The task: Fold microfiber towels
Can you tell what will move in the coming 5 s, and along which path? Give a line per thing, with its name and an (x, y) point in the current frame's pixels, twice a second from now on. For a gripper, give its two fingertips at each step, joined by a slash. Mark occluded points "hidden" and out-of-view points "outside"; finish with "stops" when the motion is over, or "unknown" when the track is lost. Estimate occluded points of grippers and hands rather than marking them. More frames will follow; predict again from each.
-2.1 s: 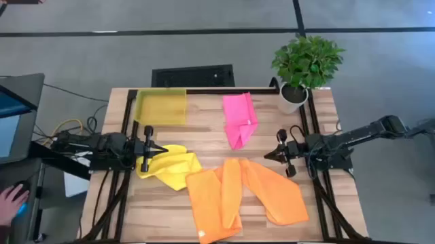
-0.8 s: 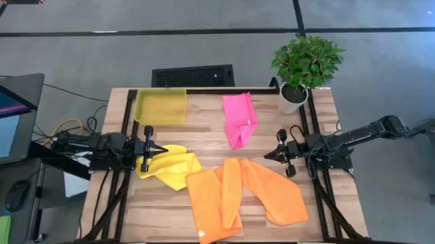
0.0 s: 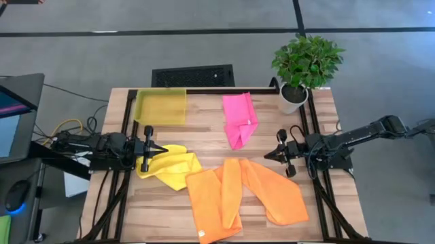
robot's left gripper: (169, 151)/(169, 151) (169, 150)/(169, 150) (169, 150)/(169, 150) (163, 137)/(163, 137) (168, 134)/(168, 134) (181, 135)/(181, 135) (192, 139)/(192, 139) (193, 134)/(193, 134) (192, 128)/(192, 128) stops
robot's right gripper: (264, 157)/(264, 156) (264, 157)/(264, 156) (264, 157)/(264, 156) (265, 156)/(264, 154) (270, 136)/(270, 136) (269, 126)/(269, 125) (261, 140)/(261, 139) (249, 135)/(251, 130) (240, 134)/(244, 129) (235, 131)/(239, 128) (232, 133)/(235, 131)

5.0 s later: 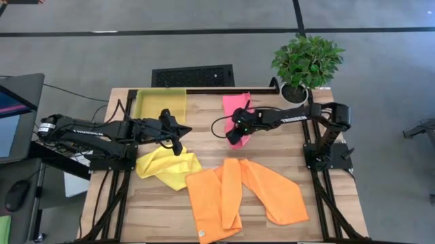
robot's left gripper: (192, 128)/(192, 128) (192, 128)/(192, 128) (192, 128)/(192, 128) (192, 128)/(192, 128) (192, 128)/(192, 128) (192, 128)/(192, 128) (192, 129)/(192, 129) (192, 129)/(192, 129) (197, 131)/(198, 134) (215, 137)/(217, 140) (218, 132)/(219, 136)
robot's right gripper: (232, 133)/(235, 131) (227, 135)/(230, 133) (233, 132)/(238, 130) (238, 129)/(243, 126) (237, 127)/(240, 125) (237, 128)/(241, 126) (238, 133)/(242, 130) (239, 126)/(240, 126) (239, 123)/(239, 123) (239, 125)/(239, 125) (238, 128)/(238, 128)

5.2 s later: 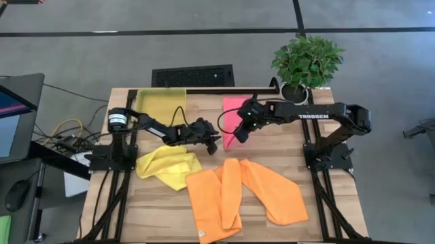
pink microfiber towel: (236, 120) (236, 120) (236, 120) (233, 120) (231, 121) (227, 118) (216, 99) (219, 97) (223, 93) (228, 104) (233, 123)
robot's left gripper: (220, 133)/(222, 136) (222, 128)/(224, 132) (222, 130)/(223, 133) (222, 132)/(222, 134) (212, 131)/(213, 131) (203, 111)/(203, 111) (190, 81)/(190, 81) (191, 81)/(191, 81) (193, 74)/(193, 74) (197, 98)/(197, 98) (201, 124)/(201, 124)
robot's right gripper: (237, 129)/(237, 129) (237, 129)/(237, 129) (237, 129)/(237, 129) (238, 129)/(238, 129) (242, 129)/(242, 129) (248, 114)/(248, 114) (252, 85)/(252, 85) (255, 77)/(255, 77) (257, 73)/(257, 73) (257, 94)/(257, 94) (261, 115)/(261, 115)

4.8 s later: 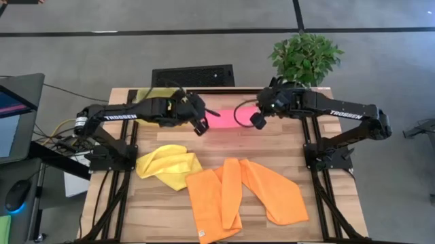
pink microfiber towel: (231, 117) (234, 131) (235, 135) (235, 139) (235, 143) stops
robot's left gripper: (201, 111)/(201, 111) (203, 140)/(203, 140) (206, 159)/(206, 159) (206, 151)/(206, 151) (203, 147)/(203, 147) (202, 142)/(202, 142) (199, 136)/(203, 140) (201, 144)/(203, 149) (214, 156)/(214, 161) (213, 156)/(213, 161) (210, 153)/(210, 158)
robot's right gripper: (257, 106)/(257, 106) (262, 128)/(262, 128) (261, 145)/(261, 144) (261, 141)/(261, 141) (257, 136)/(257, 135) (257, 133)/(257, 132) (256, 133)/(258, 129) (257, 130)/(261, 122) (262, 138)/(263, 129) (264, 142)/(265, 133) (264, 141)/(265, 133)

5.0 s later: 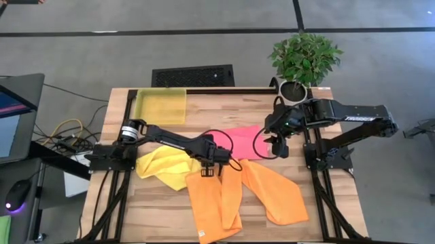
pink microfiber towel: (237, 144) (237, 144) (237, 144) (240, 144) (243, 144) (245, 144) stops
robot's left gripper: (210, 153)/(210, 158) (210, 155)/(211, 159) (207, 159)/(207, 159) (223, 151)/(223, 151) (239, 151)/(239, 151) (243, 144)/(243, 144) (250, 145)/(250, 145) (251, 143)/(252, 144) (252, 139)/(254, 146) (234, 128)/(238, 135) (234, 139)/(234, 147)

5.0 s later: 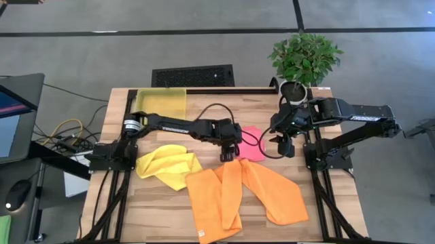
pink microfiber towel: (248, 144) (248, 144) (248, 144) (249, 143) (248, 140) (243, 137) (230, 134) (209, 127) (190, 115) (177, 109) (168, 106)
robot's left gripper: (234, 139)/(234, 147) (236, 141)/(236, 149) (236, 142)/(235, 150) (236, 143)/(235, 151) (232, 139)/(233, 146) (228, 141)/(228, 142) (214, 139)/(214, 139) (192, 121)/(192, 121) (175, 108)/(175, 108) (163, 97)/(163, 97) (157, 95)/(157, 95)
robot's right gripper: (270, 141)/(270, 132) (270, 141)/(270, 132) (270, 137)/(270, 128) (270, 136)/(270, 128) (270, 136)/(270, 128) (270, 136)/(270, 128) (269, 136)/(270, 128) (268, 136)/(268, 127) (263, 134)/(263, 125) stops

